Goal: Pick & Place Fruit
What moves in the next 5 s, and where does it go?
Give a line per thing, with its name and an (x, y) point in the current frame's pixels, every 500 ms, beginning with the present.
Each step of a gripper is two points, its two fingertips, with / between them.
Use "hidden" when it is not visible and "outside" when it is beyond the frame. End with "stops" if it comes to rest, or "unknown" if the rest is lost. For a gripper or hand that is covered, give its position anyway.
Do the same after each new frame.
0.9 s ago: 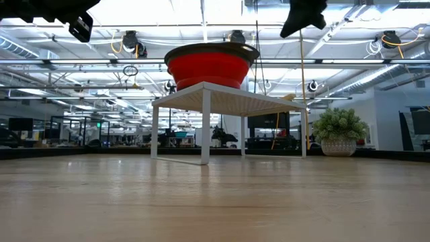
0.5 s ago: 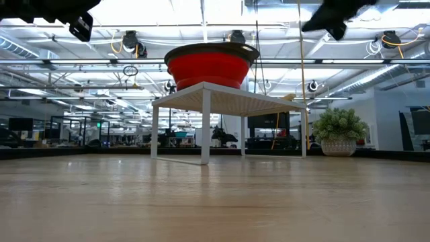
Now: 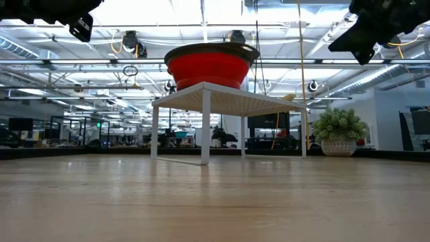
robot's left gripper: outside (100, 10)/(98, 9) outside (97, 8)/(95, 6) (85, 12)/(83, 10) (92, 37)/(91, 36) (92, 41)/(90, 41) stops
robot's right gripper: (329, 54)/(329, 54) (331, 65)/(330, 65) (331, 69)/(331, 69) (335, 66)/(335, 66) (336, 69)/(335, 69) (337, 75)/(337, 75) (333, 87)/(333, 87) stops

